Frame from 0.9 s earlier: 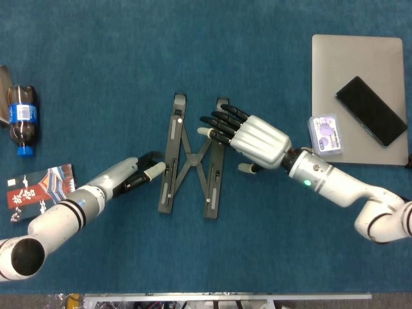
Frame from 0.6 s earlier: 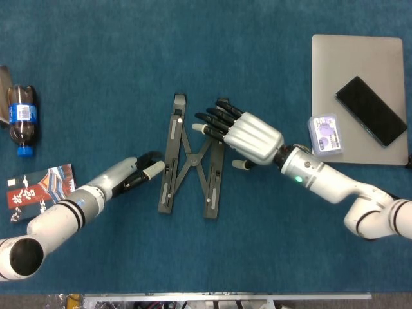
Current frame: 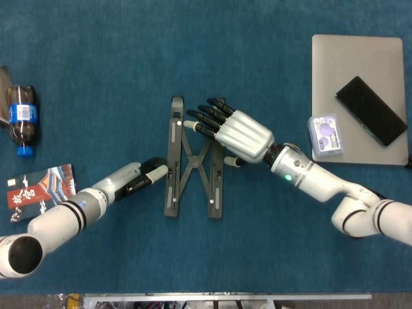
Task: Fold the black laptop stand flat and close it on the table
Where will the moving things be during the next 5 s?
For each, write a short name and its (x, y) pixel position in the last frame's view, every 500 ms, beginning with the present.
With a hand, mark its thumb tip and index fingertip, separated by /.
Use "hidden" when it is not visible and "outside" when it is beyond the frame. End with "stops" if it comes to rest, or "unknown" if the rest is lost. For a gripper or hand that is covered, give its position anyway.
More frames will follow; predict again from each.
left robot hand: (167, 168)/(167, 161) (168, 169)/(168, 163) (160, 165)/(159, 152) (142, 153)/(139, 125) (139, 160)/(136, 119) (135, 166)/(133, 117) (128, 164)/(125, 114) (124, 162)/(121, 114) (122, 161)/(119, 114) (123, 161)/(119, 116) (124, 162)/(121, 117)
right robot hand: (225, 160)/(184, 123) (219, 159)/(178, 121) (218, 157)/(178, 118) (225, 166)/(176, 131) (234, 171)/(176, 149) (234, 174)/(172, 161) (225, 175)/(163, 167) (221, 178)/(160, 170) (218, 180)/(157, 172) (215, 180)/(154, 170) (214, 181)/(153, 168)

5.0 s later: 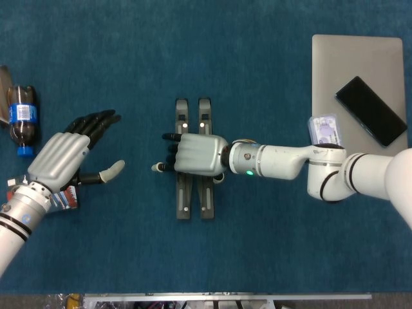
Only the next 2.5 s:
black folding laptop stand: (194, 158) (203, 158) stops
left robot hand: (124, 162)/(121, 117) (127, 162)/(124, 118) (128, 158)/(126, 109) (96, 148)/(107, 91) (56, 142)/(55, 83) (26, 147)/(10, 86)
right robot hand: (214, 181)/(153, 168) (217, 180)/(156, 166) (232, 156)/(171, 133) (322, 122)/(285, 63) (397, 136)/(389, 66) outside

